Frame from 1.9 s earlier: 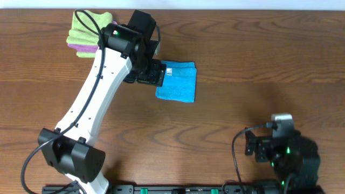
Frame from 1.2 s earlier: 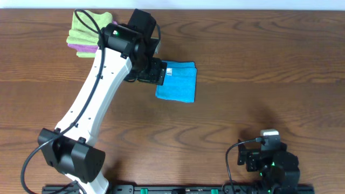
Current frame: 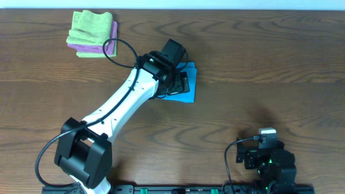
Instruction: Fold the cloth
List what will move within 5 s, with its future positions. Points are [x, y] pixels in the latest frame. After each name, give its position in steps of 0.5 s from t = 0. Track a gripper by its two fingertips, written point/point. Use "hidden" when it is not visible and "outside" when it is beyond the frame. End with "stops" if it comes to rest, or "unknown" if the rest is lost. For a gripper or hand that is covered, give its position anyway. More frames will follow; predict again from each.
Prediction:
blue folded cloth: [176, 82] [176, 82] [176, 82] [176, 82] [177, 81] [177, 78] [166, 72] [129, 57] [92, 41] [90, 29] [88, 17]
robot's left gripper: [159, 92]/[184, 88] [158, 96]/[178, 81] [160, 112]/[171, 90] [164, 120]/[168, 99] [171, 102]/[173, 82] [173, 89]/[173, 89] [169, 84]/[169, 83] [116, 48]/[116, 47] [84, 30]/[84, 30] outside [86, 10]/[86, 9]

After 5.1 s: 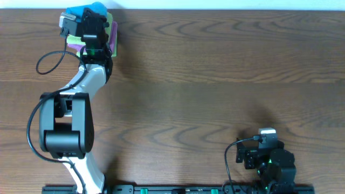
blue folded cloth: [88, 15] [89, 16] [91, 18] [93, 22] [91, 23] [91, 24] [91, 27] [91, 28] [91, 28] stops
robot's left gripper: [85, 11]/[85, 10] outside [87, 12]/[87, 11] [89, 22]/[90, 21] [85, 19]/[85, 18] [86, 22]/[87, 22] [86, 26]/[87, 22] [82, 35]/[88, 13] [67, 14]/outside [81, 22]/[87, 1] [78, 15]/outside

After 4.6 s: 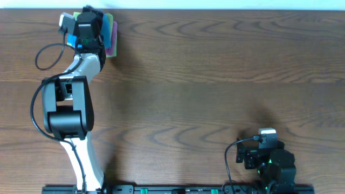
robot's left gripper: [83, 29]/[88, 8] [80, 21]/[86, 0] [76, 5]/outside [38, 102]/[70, 85] [65, 139]/[92, 128] [83, 142]/[108, 135] stops

